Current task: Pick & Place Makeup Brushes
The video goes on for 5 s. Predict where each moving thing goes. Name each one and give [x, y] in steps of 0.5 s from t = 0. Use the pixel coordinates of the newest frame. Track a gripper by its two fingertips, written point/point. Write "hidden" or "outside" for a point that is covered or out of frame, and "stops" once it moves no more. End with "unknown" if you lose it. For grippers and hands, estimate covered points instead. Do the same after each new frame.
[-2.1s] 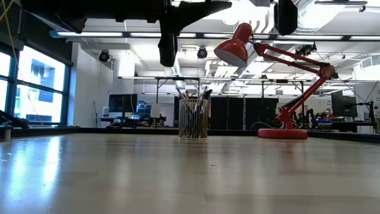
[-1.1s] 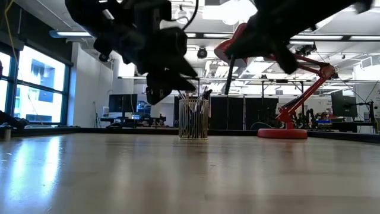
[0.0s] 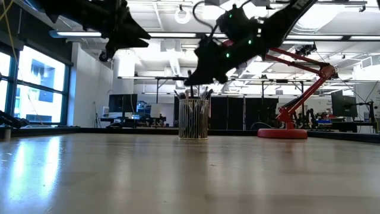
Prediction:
black makeup brush: [192, 90] [194, 114] stops
robot's left gripper: [150, 44]/[152, 37] [148, 45]/[150, 38] [148, 46]/[150, 39] [149, 40]/[149, 33] [137, 37]/[135, 31] [107, 43]/[100, 36] [90, 48]/[81, 43] [90, 54]/[82, 48] stops
robot's right gripper: [186, 81]/[186, 82] [187, 86]/[190, 87] [205, 56]/[208, 59] [213, 53]/[214, 54] [227, 58]/[227, 59] [232, 50]/[232, 50] [235, 49]/[235, 49] [254, 53]/[254, 53] [297, 68]/[296, 68] [300, 65]/[300, 65] [308, 68]/[308, 68]

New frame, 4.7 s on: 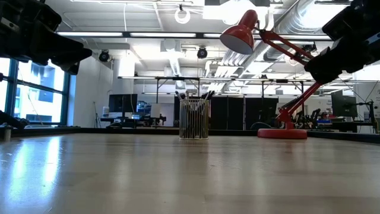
robot's right gripper: [306, 67]/[306, 67] [308, 64]/[308, 64] [305, 66]/[305, 66] [304, 59]/[304, 59] [303, 70]/[303, 70] [311, 77]/[311, 77] stops

